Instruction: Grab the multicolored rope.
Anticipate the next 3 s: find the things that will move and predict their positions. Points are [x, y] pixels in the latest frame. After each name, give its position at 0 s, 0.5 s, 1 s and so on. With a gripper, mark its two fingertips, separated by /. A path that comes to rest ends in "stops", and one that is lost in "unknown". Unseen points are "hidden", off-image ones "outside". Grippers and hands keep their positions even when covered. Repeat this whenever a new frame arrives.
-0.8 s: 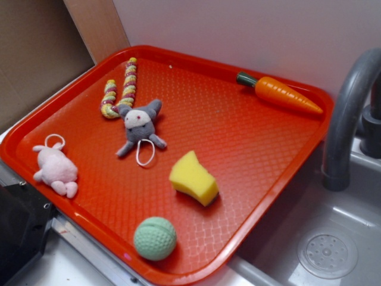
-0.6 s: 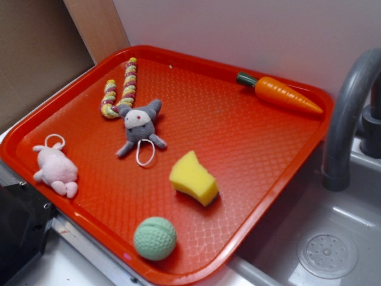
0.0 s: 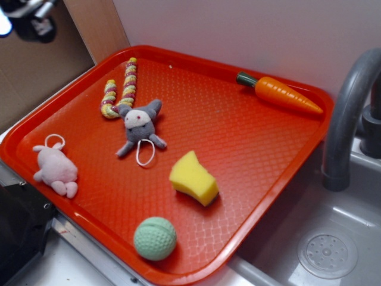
multicolored twisted rope: [121, 94] [121, 94] [121, 94] [121, 94] [113, 100] [92, 114] [82, 92]
black robot gripper: [5, 35]/[30, 39] [46, 42]/[77, 43] [75, 55]/[102, 54] [104, 67]/[128, 66] [117, 78]/[136, 77] [109, 85]/[118, 87] [82, 43]/[89, 45]

